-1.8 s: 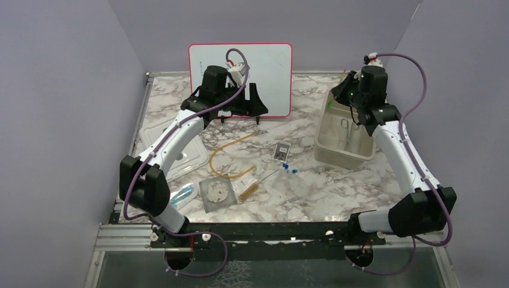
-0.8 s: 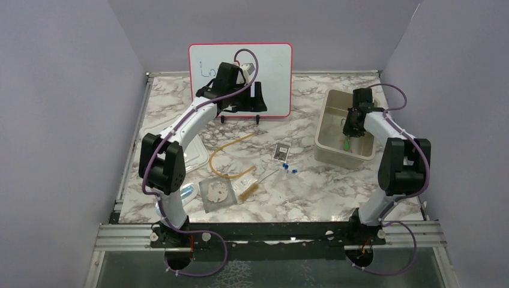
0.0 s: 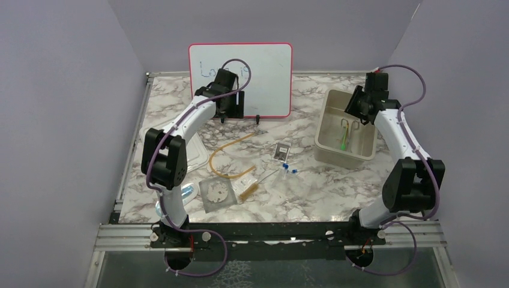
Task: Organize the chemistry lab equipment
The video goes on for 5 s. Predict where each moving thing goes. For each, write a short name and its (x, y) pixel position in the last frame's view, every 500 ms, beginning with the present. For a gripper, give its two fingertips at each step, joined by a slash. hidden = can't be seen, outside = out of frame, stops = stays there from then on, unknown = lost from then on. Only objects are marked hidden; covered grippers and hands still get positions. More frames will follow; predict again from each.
amber rubber tubing: (227, 157) (227, 157) (227, 157) (227, 156) (230, 152) (240, 111) (260, 100) (267, 100) (272, 106) (277, 111) (290, 94)
robot's left gripper: (223, 117)/(240, 117) (211, 156)/(222, 156) (213, 155)/(220, 155) (213, 152)/(218, 153) (218, 152)/(218, 152) (237, 105)/(237, 105) (259, 85)/(259, 85) (272, 85)/(272, 85) (274, 84)/(274, 84) (274, 84)/(274, 84) (267, 86)/(278, 80)
robot's right gripper: (347, 110)/(354, 113) (343, 106)/(350, 109) (344, 107)/(350, 110) (344, 109)/(351, 113) (345, 108)/(352, 111) (336, 102)/(344, 106) (291, 96)/(299, 95) (267, 96)/(272, 95) (267, 93)/(271, 92) (270, 91)/(270, 91) (285, 79)/(285, 79)

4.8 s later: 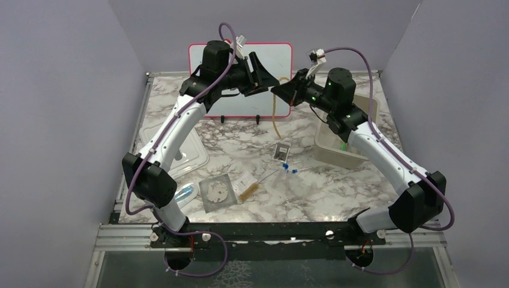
amber rubber tubing: (276, 104) (306, 81) (328, 109) (339, 129) (340, 130) (338, 127) stops
test tube brush: (256, 186) (256, 186) (256, 186) (256, 186) (256, 186) (256, 186) (256, 186) (256, 186) (256, 186) (257, 184) (257, 172)
robot's left gripper: (269, 87)/(278, 82) (260, 81)/(273, 77) (254, 84)/(267, 80) (253, 86)/(266, 82) (253, 88)/(266, 83) (251, 90)/(263, 85) (243, 114)/(257, 110) (248, 150)/(257, 151) (259, 176)/(264, 178) (265, 180)/(265, 181) (263, 174)/(263, 174)
robot's right gripper: (273, 88)/(273, 88) (309, 61)/(309, 61) (340, 75)/(340, 75) (336, 113)/(336, 113) (332, 113)/(337, 116) (329, 107)/(338, 111) (303, 115)/(313, 117) (280, 138)/(289, 138) (292, 135)/(299, 137) (298, 136)/(304, 139) (298, 135)/(305, 138)

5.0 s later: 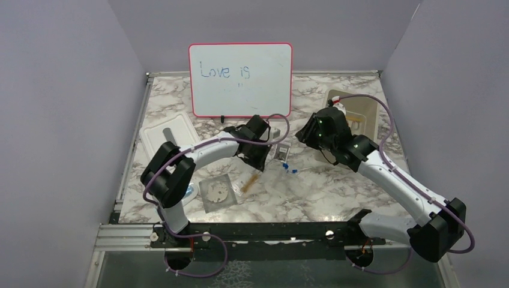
test tube brush: (257, 175) (258, 138) (266, 126) (267, 120) (331, 107) (341, 120) (352, 134) (355, 139) stops
robot's left gripper: (263, 170)/(263, 170) (267, 125)/(267, 125) (271, 115)/(271, 115) (264, 111)/(271, 112) (257, 108)/(268, 109) (255, 107)/(266, 109) (254, 107)/(266, 109) (252, 110)/(264, 111) (240, 135)/(253, 136) (220, 167)/(237, 165) (201, 157)/(219, 150)
robot's right gripper: (297, 134)/(304, 137) (280, 118)/(289, 121) (270, 109)/(274, 110) (270, 102)/(270, 102) (335, 90)/(335, 90) (358, 111)/(358, 111) (356, 128)/(358, 128) (349, 120)/(355, 121) (318, 107)/(325, 108) (287, 129)/(294, 130) (250, 183)/(256, 174)

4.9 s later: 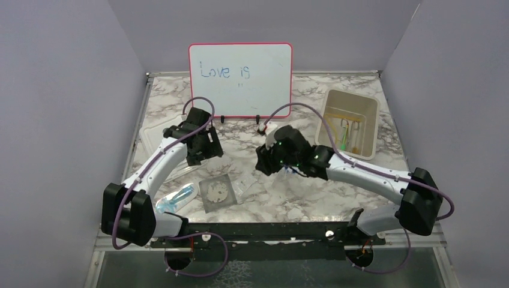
square wire gauze mat: (217, 193) (217, 193) (217, 193) (217, 192) (216, 185) (214, 184) (207, 160) (228, 139) (273, 93) (339, 77) (361, 97)
robot's left gripper: (202, 162)/(221, 156) (198, 137)/(215, 130) (206, 165)/(218, 160) (209, 173)/(219, 169) (212, 171)/(219, 168) (213, 168)/(221, 164) (211, 123)/(225, 117) (206, 98)/(221, 92) (195, 85)/(211, 78) (198, 89)/(213, 83) (204, 95)/(219, 90)
robot's right gripper: (256, 167)/(263, 160) (235, 211)/(237, 200) (226, 210)/(226, 199) (221, 207)/(221, 197) (217, 196)/(217, 194) (216, 191)/(216, 191) (215, 157)/(215, 157) (234, 143)/(234, 143) (278, 96)/(278, 96) (354, 70)/(354, 70) (361, 102)/(361, 102)

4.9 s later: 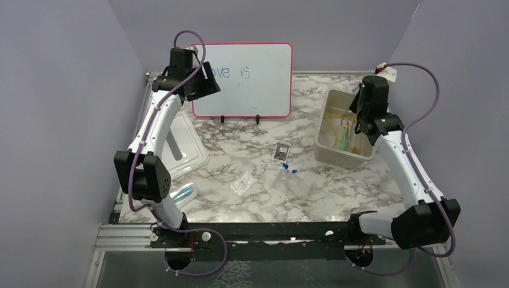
green and orange plastic spatulas: (345, 138) (345, 138) (345, 138) (345, 138) (345, 138) (345, 139) (346, 139) (345, 139) (341, 128) stops
amber rubber tubing: (339, 125) (339, 125) (339, 125) (339, 125) (339, 125) (339, 125) (340, 126) (340, 126) (335, 116) stops
test tube brush: (356, 139) (356, 139) (356, 139) (356, 139) (356, 139) (357, 140) (357, 141) (356, 141) (353, 128) stops
square wire gauze mat: (362, 95) (351, 116) (348, 125) (345, 127) (345, 127) (346, 128) (347, 128) (346, 127) (340, 117) stops
beige plastic bin: (347, 128) (347, 128) (347, 128) (347, 128) (347, 128) (347, 129) (348, 129) (348, 129) (344, 118) stops
robot's left gripper: (204, 94)/(219, 89) (206, 98)/(221, 93) (206, 99)/(221, 94) (206, 99)/(221, 94) (212, 102)/(227, 98) (215, 106)/(230, 102) (220, 108)/(236, 104) (239, 121)/(256, 120) (241, 135)/(256, 135) (236, 167)/(251, 169) (237, 182)/(249, 186)
robot's right gripper: (361, 100)/(361, 100) (361, 112)/(361, 112) (350, 115)/(351, 115) (339, 108)/(346, 108) (318, 110)/(329, 112) (307, 116)/(314, 118) (322, 105)/(339, 109) (317, 117)/(324, 119) (315, 110)/(318, 110) (311, 98)/(323, 100) (320, 103)/(332, 106)

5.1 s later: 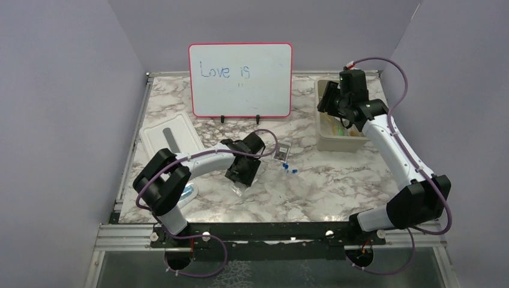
small clear labelled bag: (243, 184) (242, 185) (247, 173) (254, 156) (262, 139) (266, 130) (289, 108) (311, 101) (323, 112) (335, 123) (341, 130)
robot's left gripper: (237, 182)/(248, 186) (242, 182)/(243, 183) (245, 170)/(246, 171) (257, 134)/(258, 134) (265, 129)/(265, 129) (264, 126)/(266, 126) (247, 116)/(261, 115) (247, 116)/(261, 116) (251, 116)/(264, 117) (254, 114)/(267, 115) (254, 114)/(269, 115)
robot's right gripper: (320, 106)/(332, 109) (319, 109)/(331, 112) (304, 119)/(314, 122) (281, 132)/(290, 134) (268, 122)/(274, 124) (266, 119)/(267, 119) (277, 104)/(277, 104) (335, 89)/(335, 89) (344, 101)/(344, 101) (343, 122)/(343, 122) (348, 115)/(354, 120)

